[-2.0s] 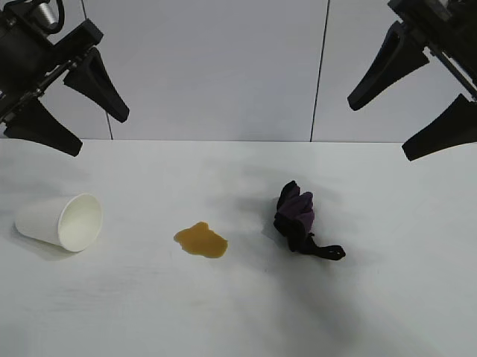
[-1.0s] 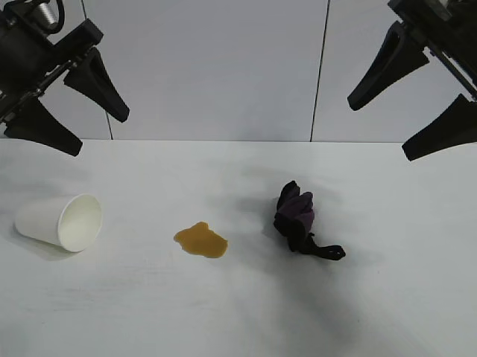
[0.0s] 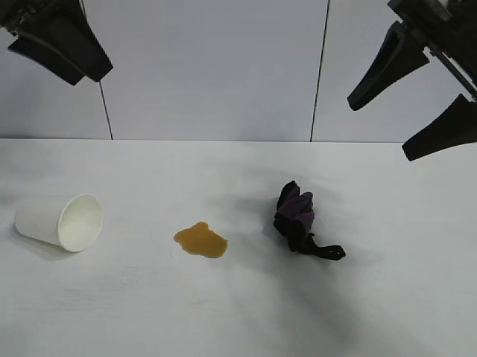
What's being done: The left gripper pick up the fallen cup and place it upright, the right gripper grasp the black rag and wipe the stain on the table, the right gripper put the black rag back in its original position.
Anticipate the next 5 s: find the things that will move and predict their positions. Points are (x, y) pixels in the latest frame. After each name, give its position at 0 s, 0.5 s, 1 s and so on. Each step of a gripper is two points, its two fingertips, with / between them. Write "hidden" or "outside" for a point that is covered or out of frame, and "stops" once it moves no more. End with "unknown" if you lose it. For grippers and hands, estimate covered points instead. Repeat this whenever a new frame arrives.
left gripper: (107, 73)/(78, 81) (77, 74)/(67, 105) (64, 83)/(37, 129) (64, 112)/(31, 161) (63, 142)/(25, 193) (73, 157)/(35, 207) (79, 178)/(43, 226) (88, 191)/(55, 238) (89, 198)/(58, 248) (89, 204)/(59, 254) (87, 207)/(65, 247)

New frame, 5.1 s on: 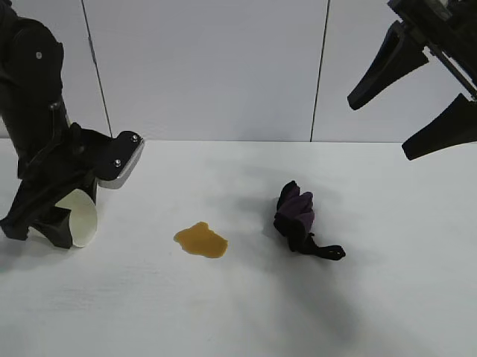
white paper cup: (59, 216) (99, 167) (116, 146) (101, 94) (83, 122) (84, 152) (86, 184) (86, 186) (85, 194) stops
left gripper: (87, 208)/(66, 246) (122, 164)/(117, 190) (139, 135)/(141, 150) (117, 76)/(119, 88) (98, 100)/(101, 116) (97, 126)/(104, 145) (98, 157)/(107, 178) (98, 159)/(107, 181) (90, 160)/(106, 188) (83, 154)/(101, 177) (77, 112)/(88, 123)

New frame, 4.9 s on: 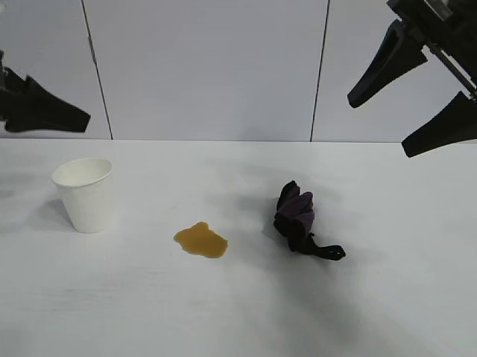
right gripper: (352, 103)/(405, 151) (352, 103)/(405, 151) (352, 103)/(405, 151) (352, 103)/(405, 151) (352, 103)/(405, 151) (352, 103)/(405, 151) (352, 103)/(405, 151) (352, 103)/(405, 151) (352, 103)/(405, 150) (365, 128)/(423, 166) (342, 136)/(398, 164)

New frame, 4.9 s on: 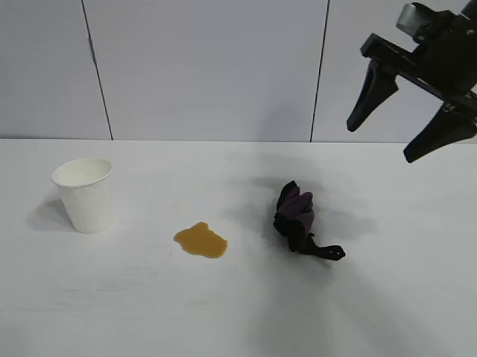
black and purple rag: (300, 222) (300, 222) (300, 222) (300, 222) (300, 222) (300, 222) (300, 222) (299, 225) (275, 204) (221, 198) (204, 219)
right gripper: (350, 129)/(407, 158) (318, 161)/(370, 180) (285, 193)/(332, 202) (280, 208)/(327, 211) (277, 204)/(322, 212) (274, 201)/(318, 211) (274, 204)/(315, 215) (282, 209)/(302, 215) (261, 184)/(273, 187) (205, 178)/(217, 181) (188, 201)/(200, 203)

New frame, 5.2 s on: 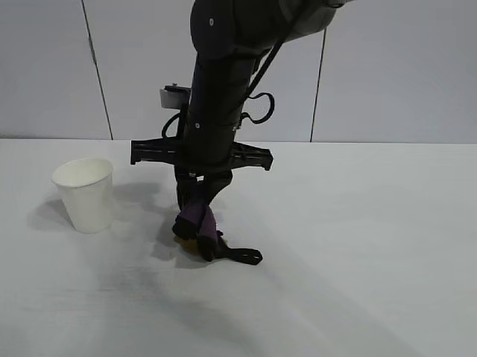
black and purple rag: (204, 227) (200, 233) (213, 225) (199, 234) (173, 232) (206, 227) (207, 223) (193, 209) (215, 211) (218, 214) (185, 216)
right gripper: (188, 210)/(200, 211) (185, 218)/(197, 220) (198, 213)/(210, 213) (182, 219)/(195, 221) (158, 221)/(170, 222) (191, 216)/(204, 217) (191, 211)/(204, 212) (180, 196)/(192, 199) (200, 199)/(212, 199) (201, 202)/(214, 203) (170, 205)/(183, 208)

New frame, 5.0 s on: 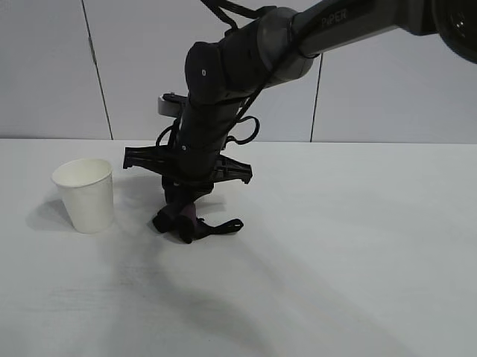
black and purple rag: (185, 216) (255, 215) (261, 218) (251, 221) (249, 225) stops
right gripper: (170, 205)/(183, 208) (237, 202)/(250, 200) (243, 201)/(256, 202) (229, 203)/(254, 204) (207, 193)/(267, 193) (203, 94)/(269, 103) outside outside outside outside outside

